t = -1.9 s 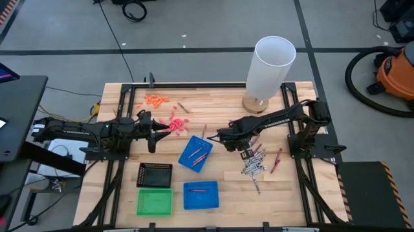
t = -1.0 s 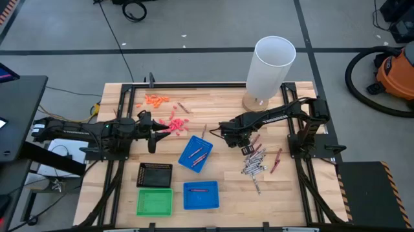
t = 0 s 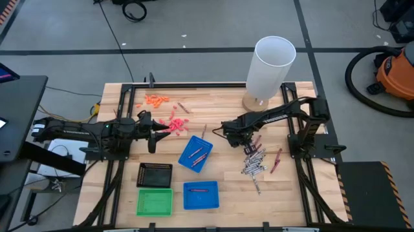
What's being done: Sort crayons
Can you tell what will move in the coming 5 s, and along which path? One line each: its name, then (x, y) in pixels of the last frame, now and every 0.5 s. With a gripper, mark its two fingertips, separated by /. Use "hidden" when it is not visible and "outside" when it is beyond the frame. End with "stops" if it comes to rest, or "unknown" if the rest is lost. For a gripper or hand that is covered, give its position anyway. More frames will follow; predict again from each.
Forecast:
dark pink crayon: hidden hidden hidden (200, 171) (199, 184) (202, 189) stops
robot's right gripper: (242, 141)/(241, 141) (229, 139)/(229, 138) (209, 158)/(209, 157) (199, 174)/(199, 173) (197, 188)/(196, 188) (204, 191)/(204, 190) (205, 191)/(204, 187) (205, 183)/(204, 178) (218, 160)/(218, 155) (232, 148)/(232, 143) (240, 141)/(242, 138)

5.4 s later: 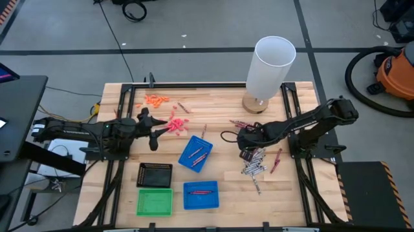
grayish brown crayon: (245, 130) hidden hidden hidden hidden hidden hidden hidden (212, 141) (205, 143) (201, 145)
robot's right gripper: (244, 145)/(246, 142) (244, 142)/(245, 138) (240, 136)/(242, 130) (242, 135)/(243, 131) (243, 134)/(243, 134) (239, 134)/(239, 133) (229, 135)/(229, 134) (222, 138)/(222, 137) (209, 142)/(209, 142) (202, 142)/(202, 142) (200, 146)/(200, 145)

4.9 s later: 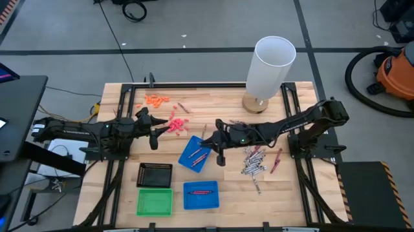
grayish brown crayon: (201, 144) (195, 153) (182, 163) (166, 171) (155, 153) (157, 152) (158, 151) (160, 150) (168, 152) (158, 164) (151, 168)
robot's left gripper: (168, 121)/(170, 127) (168, 121)/(170, 127) (168, 122)/(170, 127) (166, 132)/(167, 138) (169, 147)/(169, 154) (175, 146)/(174, 153) (175, 146)/(175, 152) (175, 148)/(175, 150) (174, 153)/(174, 155) (166, 172)/(166, 173) (157, 178)/(157, 179)
robot's right gripper: (200, 145)/(200, 144) (198, 152)/(198, 151) (178, 170)/(178, 169) (167, 171)/(167, 170) (162, 154)/(162, 153) (162, 150)/(162, 149) (163, 149)/(163, 148) (165, 152)/(165, 145) (182, 150)/(182, 141) (199, 145)/(200, 136) (199, 145)/(199, 136)

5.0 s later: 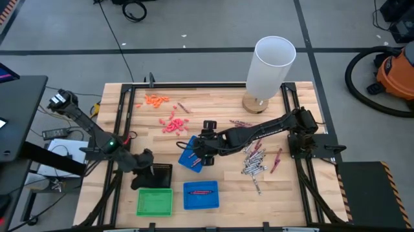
grayish brown crayon: (151, 168) (150, 168) (150, 168) (150, 168) (150, 168) (150, 169) (149, 170) (154, 175) stops
robot's left gripper: (157, 178)/(157, 179) (156, 178)/(156, 179) (155, 178)/(155, 180) (154, 178)/(154, 179) (154, 178)/(154, 179) (153, 179)/(153, 180) (151, 177)/(151, 178) (148, 173)/(148, 177) (150, 171)/(149, 176) (158, 157)/(158, 163) (161, 145)/(162, 151)
robot's right gripper: (199, 145)/(199, 136) (198, 143)/(198, 135) (198, 142)/(198, 134) (198, 141)/(198, 133) (198, 141)/(198, 133) (196, 143)/(196, 134) (194, 144)/(195, 135) (194, 144)/(194, 135) (194, 143)/(195, 135) (203, 143)/(203, 135) (210, 136)/(210, 128)

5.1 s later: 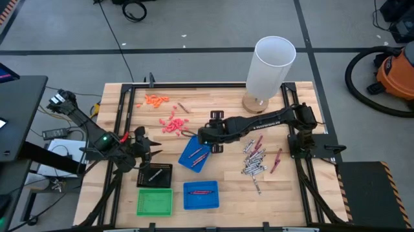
pale brown crayon: (204, 131) (204, 131) (204, 131) (204, 131) (204, 131) (204, 131) (207, 131) (210, 131) (213, 131) (215, 132) (217, 132)
robot's left gripper: (162, 144)/(163, 150) (167, 134)/(169, 139) (172, 125)/(174, 131) (177, 129)/(178, 135) stops
robot's right gripper: (211, 133)/(211, 126) (216, 123)/(217, 117) (224, 123)/(225, 117) (222, 127)/(223, 121) (215, 128)/(216, 122) (203, 128)/(203, 122) (206, 130)/(206, 124) (213, 127)/(213, 121) (214, 137)/(215, 131) (218, 138)/(219, 134) (220, 136)/(220, 136)

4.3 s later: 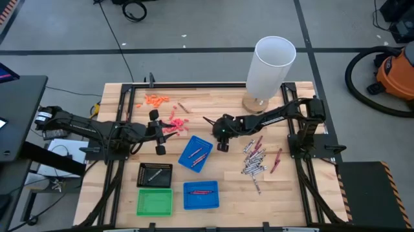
pale brown crayon: (214, 131) (216, 132) (215, 132) (209, 133) (203, 133) (200, 134) (198, 136) (196, 138) (195, 139) (195, 140) (193, 144)
robot's left gripper: (176, 126)/(177, 132) (176, 126)/(177, 132) (176, 126)/(177, 133) (178, 128)/(180, 137) (187, 132)/(188, 141) (189, 133)/(190, 142) (191, 133)/(192, 142) (192, 132)/(193, 141) (193, 137)/(193, 140) (193, 138)/(193, 140) (191, 141)/(191, 143)
robot's right gripper: (215, 138)/(216, 133) (219, 137)/(219, 136) (223, 132)/(223, 131) (216, 127)/(217, 126) (208, 131)/(208, 130) (202, 137)/(202, 137) (200, 140)/(200, 139) (199, 140)/(199, 139) (198, 140)/(198, 139) (198, 142)/(198, 139) (208, 137)/(209, 132)

